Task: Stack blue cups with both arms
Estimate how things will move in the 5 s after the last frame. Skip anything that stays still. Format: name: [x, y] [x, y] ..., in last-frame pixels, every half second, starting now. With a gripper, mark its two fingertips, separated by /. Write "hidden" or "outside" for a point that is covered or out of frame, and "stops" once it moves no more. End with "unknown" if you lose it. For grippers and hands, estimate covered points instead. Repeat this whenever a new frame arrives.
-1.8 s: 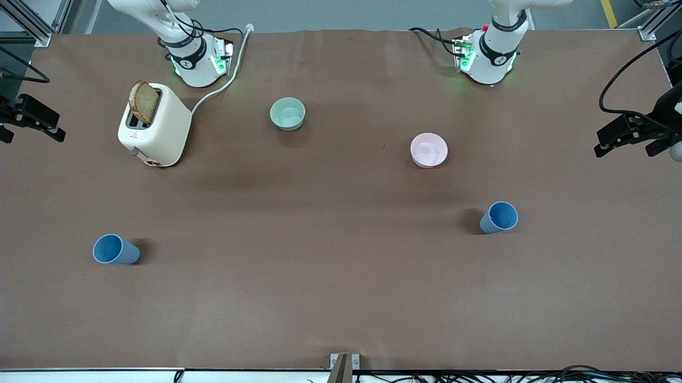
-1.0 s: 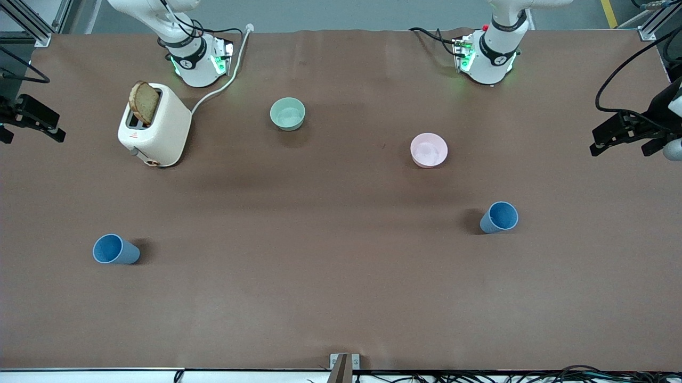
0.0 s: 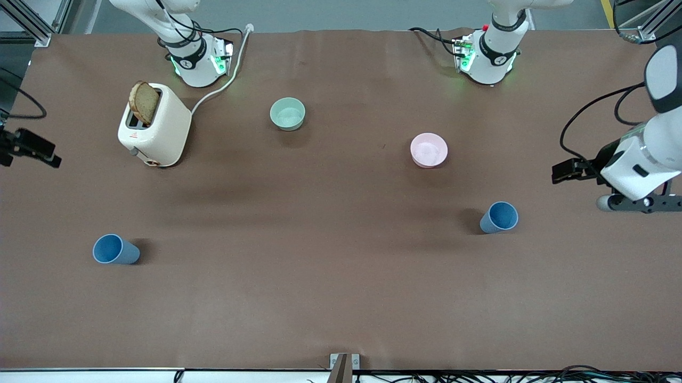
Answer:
blue cup: [115, 250] [115, 250] [115, 250] [115, 250] [115, 250] [114, 251] [87, 255] [60, 235] [69, 177] [79, 159] [104, 156]
blue cup: [499, 217] [499, 217] [499, 217] [499, 217] [499, 217] [500, 216] [504, 222] [452, 215] hidden hidden hidden
robot's left gripper: [555, 180]/[596, 180] [519, 204]/[554, 205] [506, 213]/[537, 214] [502, 215]/[531, 215] [503, 216]/[524, 216] [511, 216]/[514, 216] [517, 221]/[519, 221] [466, 217]/[468, 218] [384, 206]/[385, 207] [348, 193]/[350, 194] [342, 190]/[346, 194]
robot's right gripper: [13, 162]/[58, 163] [34, 206]/[72, 209] [59, 230]/[88, 230] [86, 242]/[110, 242] [92, 249]/[107, 248] [101, 251]/[102, 250] [70, 256]/[71, 256] [38, 235]/[40, 235] [46, 176]/[48, 176] [61, 156]/[62, 156] [61, 155]/[63, 155]

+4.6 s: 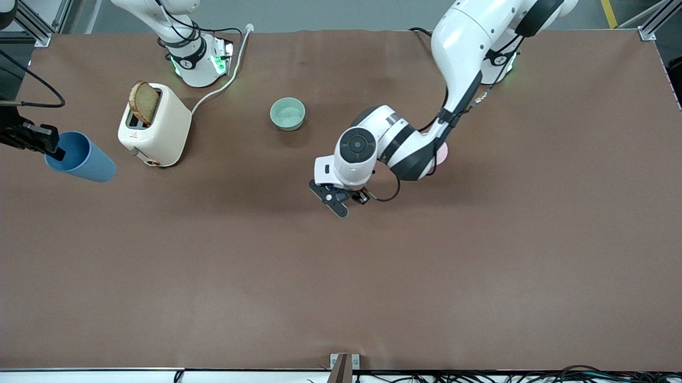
blue cup: [80, 157] [107, 156] [134, 154] [162, 152] [258, 172] [307, 177] [325, 177] [330, 179] [332, 181] [333, 183] [332, 188]
robot's left gripper: [347, 192]/[348, 193] [340, 188]/[346, 195] [345, 173]/[368, 195] [442, 219]/[479, 234] [534, 228]/[577, 234] [614, 198]/[658, 195] [622, 191]/[665, 188] [615, 180]/[657, 176] [599, 175]/[641, 172] [595, 172]/[637, 169] [593, 172]/[636, 169]
robot's right gripper: [60, 156]/[62, 156] [64, 154]/[66, 155] [69, 153]/[71, 153] [148, 154]/[150, 153] [258, 171]/[260, 171] [292, 179]/[294, 179] [310, 178]/[312, 178] [313, 181]/[315, 181] [316, 181]/[318, 181] [295, 188]/[309, 188] [256, 187]/[291, 188]

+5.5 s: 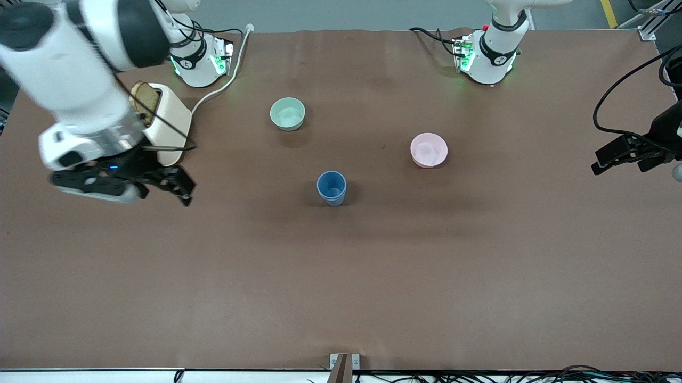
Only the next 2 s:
robot's left gripper: [596, 171]/[638, 168] [597, 161]/[640, 157] [599, 160]/[643, 157] [604, 159]/[650, 156] [603, 157]/[648, 154]
robot's right gripper: [147, 196]/[187, 203] [54, 171]/[93, 182] outside/[37, 119] outside/[48, 107] [1, 108]/[49, 114]

